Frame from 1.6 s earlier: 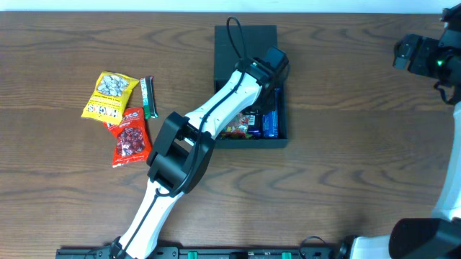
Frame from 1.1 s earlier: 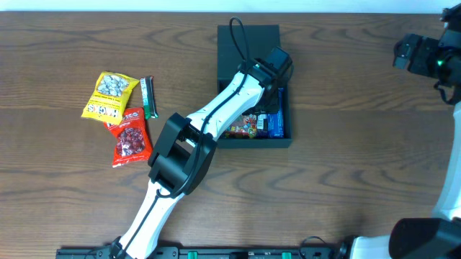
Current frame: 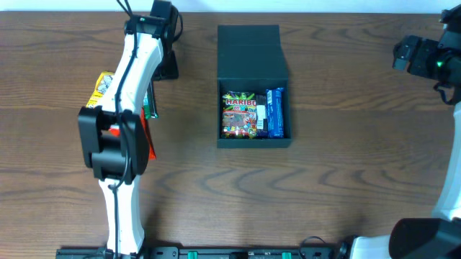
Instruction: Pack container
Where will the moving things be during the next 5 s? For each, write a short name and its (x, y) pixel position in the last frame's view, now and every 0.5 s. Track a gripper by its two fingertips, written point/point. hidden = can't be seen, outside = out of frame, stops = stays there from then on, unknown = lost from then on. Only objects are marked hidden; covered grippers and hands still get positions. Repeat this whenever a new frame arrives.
green snack bar: (149, 97) (151, 97) (153, 96) (156, 96) (169, 92) (236, 75) (254, 112) stops
robot's left gripper: (143, 78)/(164, 76) (140, 96)/(160, 92) (148, 97)/(161, 95) (151, 98)/(159, 96) (165, 93)/(172, 92) (237, 71)/(244, 72) (256, 100)/(262, 101) (251, 113)/(257, 113) (243, 110)/(261, 113) (148, 51)/(175, 48) (80, 72)/(108, 62)

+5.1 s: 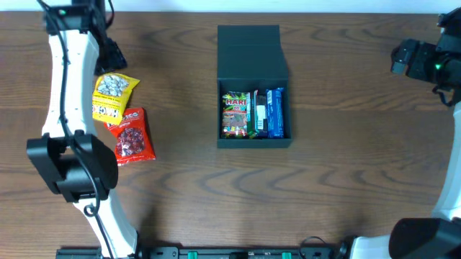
yellow candy bag: (110, 97) (111, 97) (112, 97) (117, 98) (142, 87) (201, 60) (238, 81) (245, 97) (242, 107) (240, 114) (239, 114)
robot's left gripper: (82, 78)/(113, 69) (96, 96)/(129, 92) (103, 100)/(135, 101) (114, 103)/(123, 103) (124, 88)/(126, 89) (196, 62)/(199, 62) (249, 88)/(252, 88) (243, 103)/(245, 101) (242, 109)/(244, 108) (230, 114)/(257, 102) (247, 88)/(248, 88)

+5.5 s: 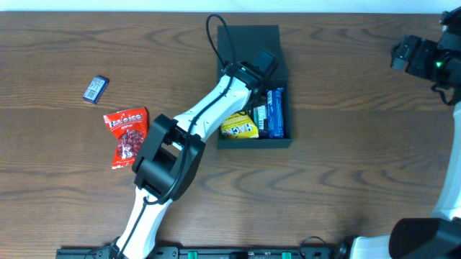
small blue packet: (95, 89) (95, 89) hidden (95, 89) (95, 89) (95, 89) (96, 90) (97, 91) (102, 88) (165, 46) (252, 71)
robot's left gripper: (238, 103)/(239, 103) (237, 78)/(238, 78) (120, 42)/(123, 40) (85, 68)/(112, 73) (85, 72)/(112, 81) (88, 81)/(111, 89) (93, 84)/(107, 88) (94, 85)/(105, 88) (97, 87)/(107, 87) (152, 33)/(164, 32) (258, 63)/(270, 65)
robot's right gripper: (394, 48)/(433, 61) (394, 48)/(433, 61) (394, 48)/(432, 61) (392, 52)/(430, 65) (390, 57)/(428, 69) (390, 57)/(428, 69) (390, 57)/(428, 70) (390, 58)/(427, 71) (390, 57)/(428, 70) (391, 55)/(429, 68) (394, 47)/(433, 60)

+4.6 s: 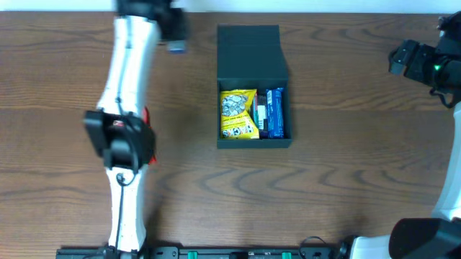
small blue packet: (176, 39) (264, 76) (268, 94) (261, 94) (262, 98) (265, 96) (267, 94) (259, 98) (264, 102) stops
robot's left gripper: (170, 32)/(182, 31) (262, 67)/(274, 69) (271, 86)/(275, 98) (269, 87)/(268, 99) (273, 91)/(271, 102) (277, 78)/(280, 89) (267, 86)/(278, 88) (254, 90)/(266, 90) (244, 93)/(276, 94) (241, 53)/(259, 59) (263, 94)/(264, 94)
robot's right gripper: (391, 55)/(429, 68) (395, 46)/(433, 59) (394, 47)/(434, 58) (394, 48)/(434, 58) (393, 50)/(433, 61) (392, 53)/(431, 63) (392, 53)/(431, 63) (391, 53)/(430, 64) (390, 54)/(428, 65) (389, 54)/(427, 64) (386, 55)/(424, 65)

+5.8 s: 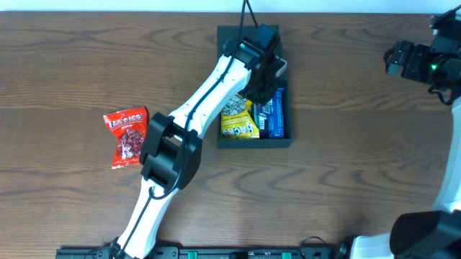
robot's left gripper: (263, 99)/(263, 100) (267, 95)/(267, 95) (262, 105)/(262, 105) (262, 104)/(263, 104) (270, 108)/(270, 108) (264, 105)/(265, 105) (263, 104)/(263, 105) (240, 70)/(240, 71) (157, 82)/(157, 82) (126, 124)/(142, 123) (118, 135)/(150, 131)
robot's right gripper: (386, 55)/(424, 65) (386, 55)/(424, 65) (385, 58)/(422, 68) (384, 60)/(421, 70) (384, 60)/(421, 70) (384, 60)/(421, 70) (384, 60)/(422, 70) (384, 59)/(422, 69) (386, 50)/(425, 59) (389, 45)/(427, 53) (388, 45)/(427, 53)

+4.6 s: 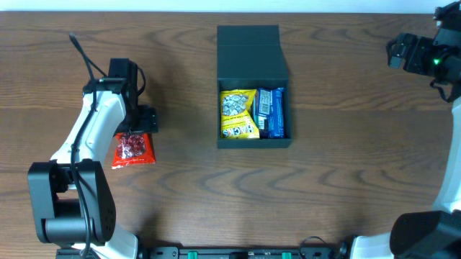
red candy bag: (130, 137) (130, 137) (132, 136) (158, 86) (211, 90) (272, 109) (272, 110) (273, 111) (272, 112) (271, 113) (269, 115)
robot's left gripper: (118, 131)/(149, 128) (119, 138)/(151, 134) (129, 139)/(142, 137) (143, 93)/(152, 92) (262, 86)/(268, 88) (269, 105)/(281, 108) (252, 83)/(284, 91) (147, 42)/(182, 32) (139, 42)/(173, 34) stops
robot's right gripper: (388, 45)/(427, 53) (388, 45)/(427, 53) (388, 45)/(427, 53) (387, 46)/(426, 54) (387, 48)/(425, 56) (385, 52)/(423, 61) (388, 55)/(417, 62) (313, 64)/(313, 64) (280, 89)/(280, 89) (286, 96)/(286, 96) (269, 104)/(269, 104)

